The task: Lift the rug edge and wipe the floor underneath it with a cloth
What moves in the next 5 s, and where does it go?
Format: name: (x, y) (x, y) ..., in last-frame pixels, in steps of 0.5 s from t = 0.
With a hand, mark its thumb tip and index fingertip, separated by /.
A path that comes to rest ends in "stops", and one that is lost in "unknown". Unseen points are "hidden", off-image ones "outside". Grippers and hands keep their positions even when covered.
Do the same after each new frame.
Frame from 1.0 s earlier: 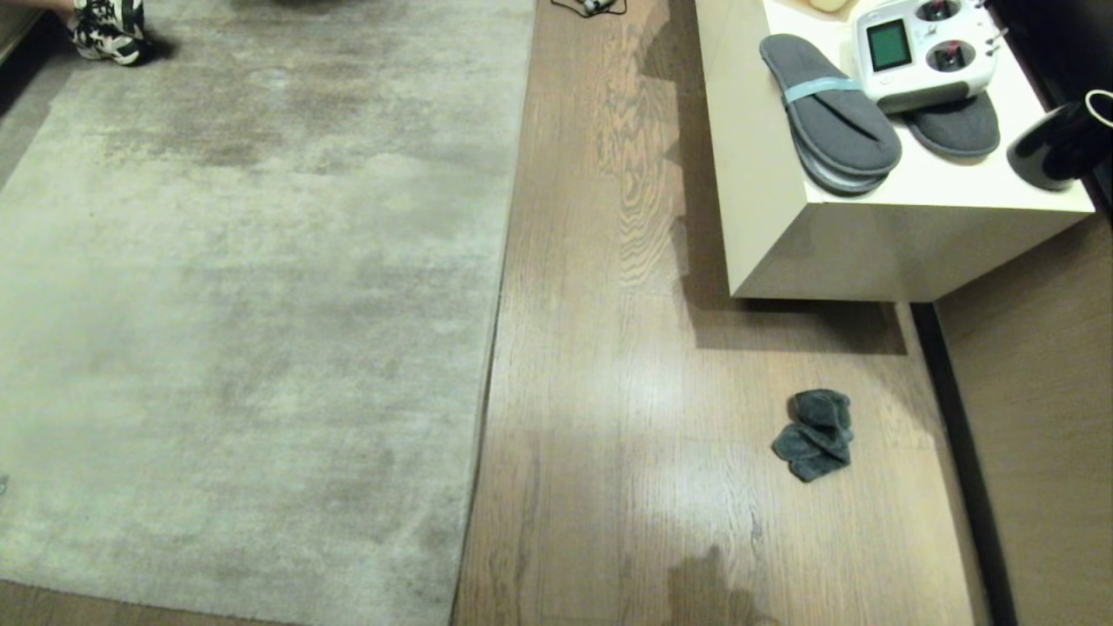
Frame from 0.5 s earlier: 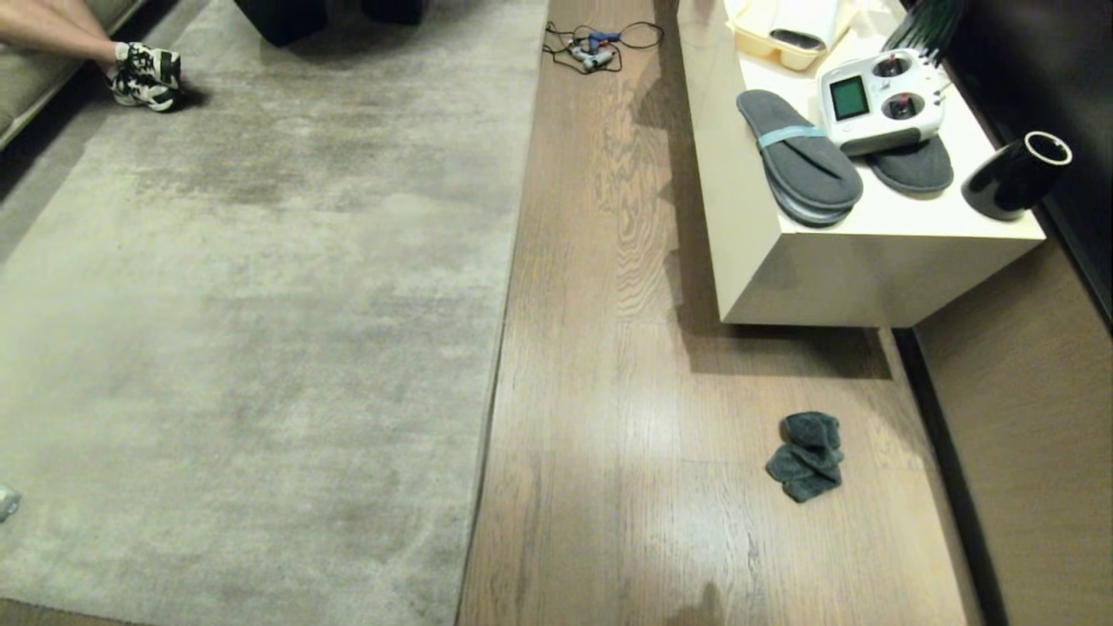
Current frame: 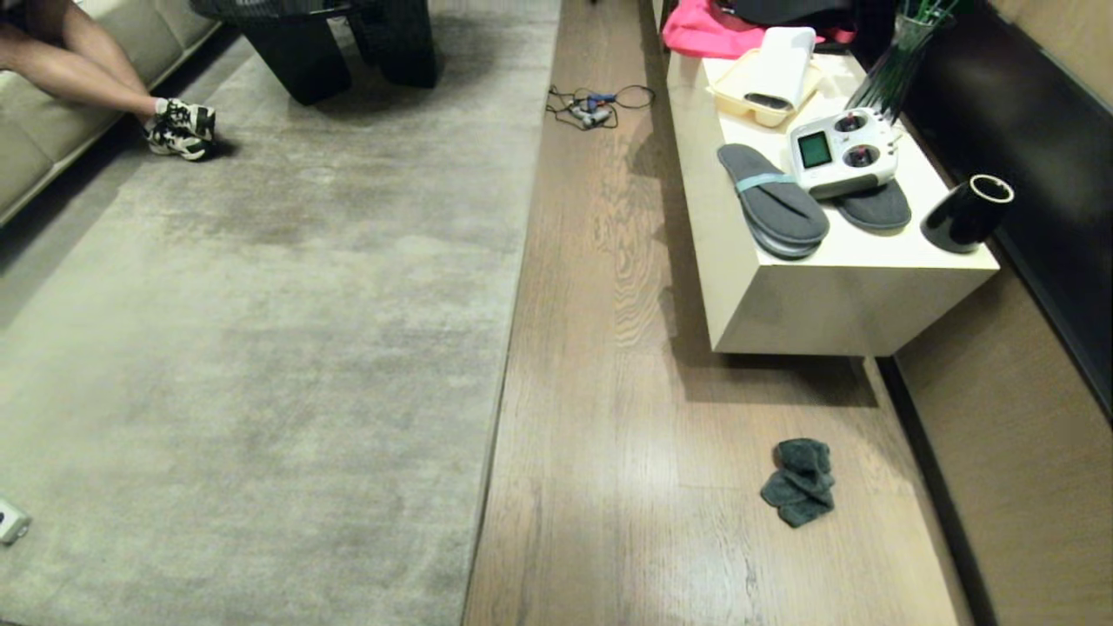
human hand on the left: outside (54, 28)/(61, 28) (59, 55)/(66, 57) (64, 85)/(72, 89) (70, 115)/(78, 120) outside outside outside outside outside outside

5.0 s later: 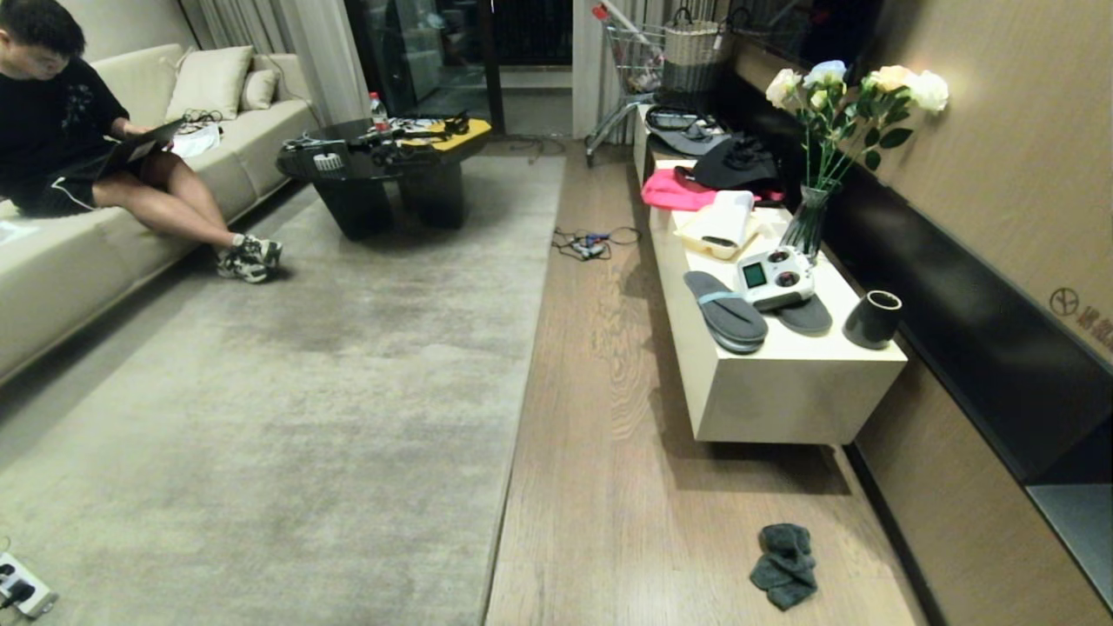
human hand on the left: outside (110, 179)/(120, 184) (117, 192)/(129, 196) (127, 208)/(139, 212) (136, 223)/(148, 226) (124, 231)/(135, 235) (113, 239)/(122, 243) (82, 272)/(87, 281) (56, 302)/(60, 314) stops
human hand on the right: (122, 136)/(136, 134) (132, 159)/(145, 159) (135, 182)/(147, 183) (141, 197)/(155, 199) (153, 207)/(169, 209) (158, 212)/(173, 214) (162, 216)/(176, 217) (156, 211)/(168, 215) (111, 188)/(104, 194) (73, 168)/(48, 174) (73, 167)/(47, 172)

